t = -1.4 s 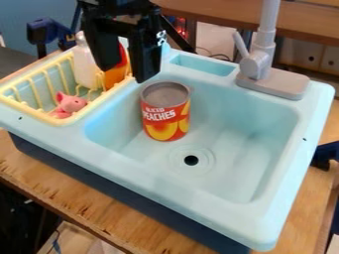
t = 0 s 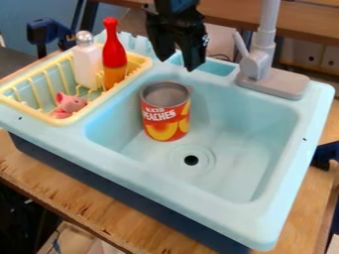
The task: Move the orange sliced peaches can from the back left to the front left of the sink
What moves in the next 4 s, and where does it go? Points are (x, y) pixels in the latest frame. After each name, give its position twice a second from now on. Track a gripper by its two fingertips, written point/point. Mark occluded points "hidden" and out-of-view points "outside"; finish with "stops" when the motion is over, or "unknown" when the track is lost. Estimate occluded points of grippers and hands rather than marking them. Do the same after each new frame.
orange sliced peaches can: (165, 111) (165, 111) (166, 110) (168, 110) (168, 110) (168, 117) (160, 127) (156, 134) (156, 135)
black robot gripper: (165, 59)/(194, 68) (168, 71)/(197, 84) (174, 78)/(202, 90) (170, 77)/(198, 90) (167, 76)/(196, 90) (151, 91)/(181, 106) (130, 106)/(163, 122) (119, 106)/(155, 121) (118, 83)/(157, 98)

